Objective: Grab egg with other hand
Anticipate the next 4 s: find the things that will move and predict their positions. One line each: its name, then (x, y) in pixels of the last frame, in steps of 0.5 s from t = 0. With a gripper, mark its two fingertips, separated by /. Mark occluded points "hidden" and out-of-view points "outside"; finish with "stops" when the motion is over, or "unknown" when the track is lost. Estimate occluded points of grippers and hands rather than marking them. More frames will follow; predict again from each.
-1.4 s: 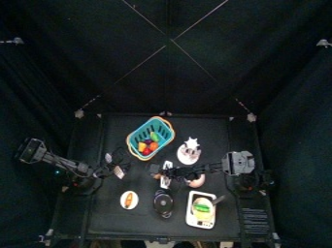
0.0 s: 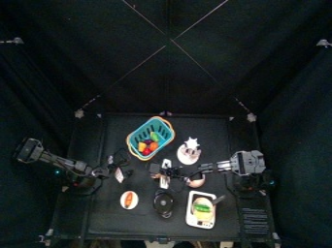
brown egg: (156, 175) (153, 174) (150, 173) (147, 170) (144, 168) stops
left gripper: (133, 172)/(132, 170) (134, 174)/(134, 169) (134, 176)/(136, 168) (139, 177)/(141, 167) (144, 173)/(145, 164) (146, 172)/(147, 163) (145, 172)/(146, 163) stops
right gripper: (155, 179)/(156, 171) (152, 178)/(153, 170) (149, 177)/(150, 169) (146, 174)/(147, 166) (143, 172)/(143, 164) stops

